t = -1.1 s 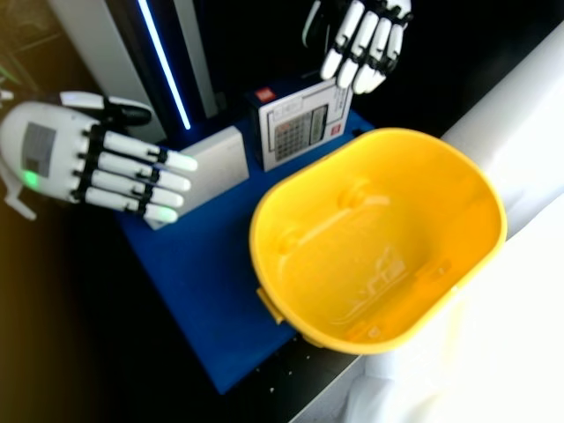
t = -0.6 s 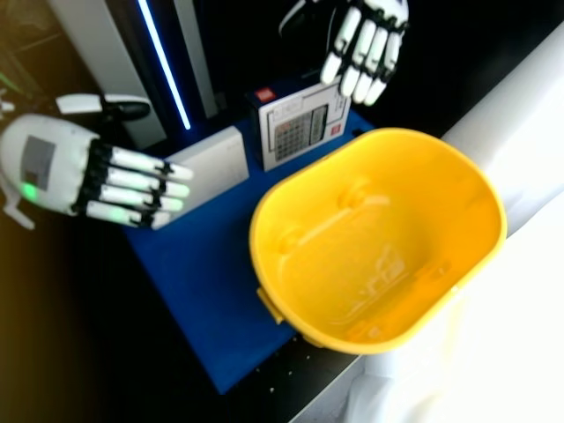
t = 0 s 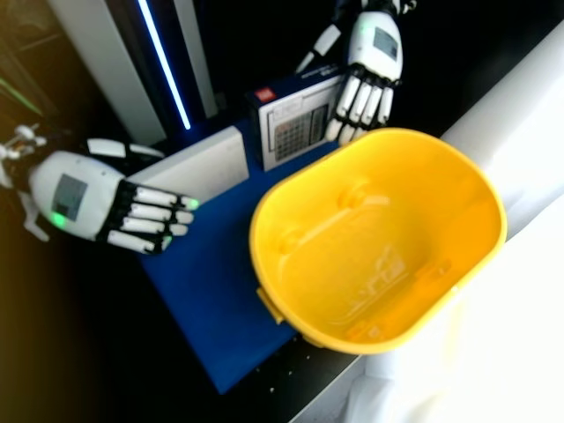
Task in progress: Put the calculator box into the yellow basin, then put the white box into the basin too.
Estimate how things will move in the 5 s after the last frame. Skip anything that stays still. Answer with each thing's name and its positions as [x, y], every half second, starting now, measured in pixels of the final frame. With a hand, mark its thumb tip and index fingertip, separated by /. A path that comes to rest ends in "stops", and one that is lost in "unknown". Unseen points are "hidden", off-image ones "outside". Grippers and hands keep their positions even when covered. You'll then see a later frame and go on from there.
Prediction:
calculator box: [301, 117] [304, 100] [318, 49] [360, 37] [382, 126] [389, 190] [388, 217] [382, 242] [390, 253] stops
white box: [191, 176] [184, 163] [189, 134] [202, 117] [204, 113] [207, 112] [208, 111] [209, 110] [212, 87] [196, 63] [181, 46]
left robot hand: [164, 157]/[197, 204] [150, 160]/[186, 186] [149, 137]/[188, 159] [163, 125]/[204, 144] [165, 125]/[204, 143] [167, 125]/[209, 142] [167, 125]/[211, 141] [167, 124]/[209, 140] [166, 102]/[210, 115] [137, 68]/[185, 85] [104, 31]/[154, 55]
right robot hand: [297, 71]/[330, 138] [315, 60]/[321, 106] [337, 21]/[348, 48] [391, 1]/[407, 14] [405, 68]/[424, 107] [402, 131]/[422, 185] [395, 152]/[434, 209] [389, 163]/[461, 224] [434, 73]/[542, 99] outside outside

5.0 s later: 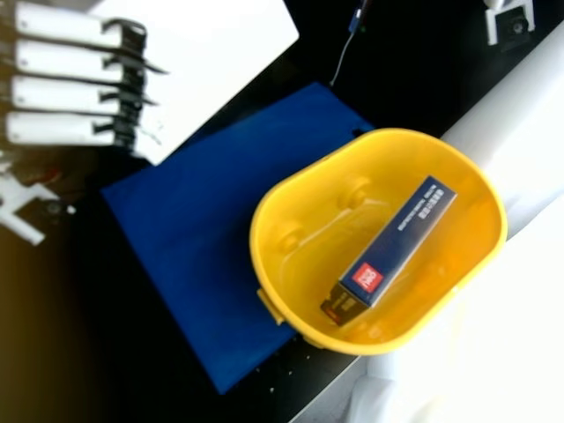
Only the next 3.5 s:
calculator box: [388, 251] [388, 251] [388, 251] [391, 255] [407, 268] stops
white box: [181, 46] [248, 74] [315, 103] [352, 136] [345, 206] [357, 259] stops
left robot hand: [104, 31]/[154, 55] [180, 64]/[235, 89] [256, 97]/[316, 123] [311, 130]/[380, 157] [338, 135]/[442, 160] [317, 82]/[443, 99] [231, 60]/[324, 72] [181, 79]/[243, 81]
right robot hand: outside outside [486, 48]/[560, 0] [480, 52]/[559, 0] [478, 45]/[556, 0] [483, 32]/[557, 0] outside outside

